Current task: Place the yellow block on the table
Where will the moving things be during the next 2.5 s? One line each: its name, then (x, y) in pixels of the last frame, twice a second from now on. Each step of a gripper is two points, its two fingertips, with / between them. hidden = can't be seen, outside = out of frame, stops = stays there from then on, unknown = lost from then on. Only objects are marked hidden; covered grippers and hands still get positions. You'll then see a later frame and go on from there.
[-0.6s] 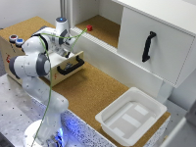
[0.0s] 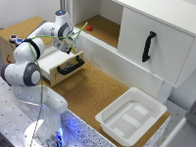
yellow block: (73, 50) (83, 63) (94, 76) (99, 83) (104, 88) (108, 93)
gripper: (75, 47)/(72, 45) (86, 58)/(84, 56) (97, 74)/(94, 71) (102, 84)/(99, 81) (108, 91)/(105, 88) (111, 92)/(107, 89)

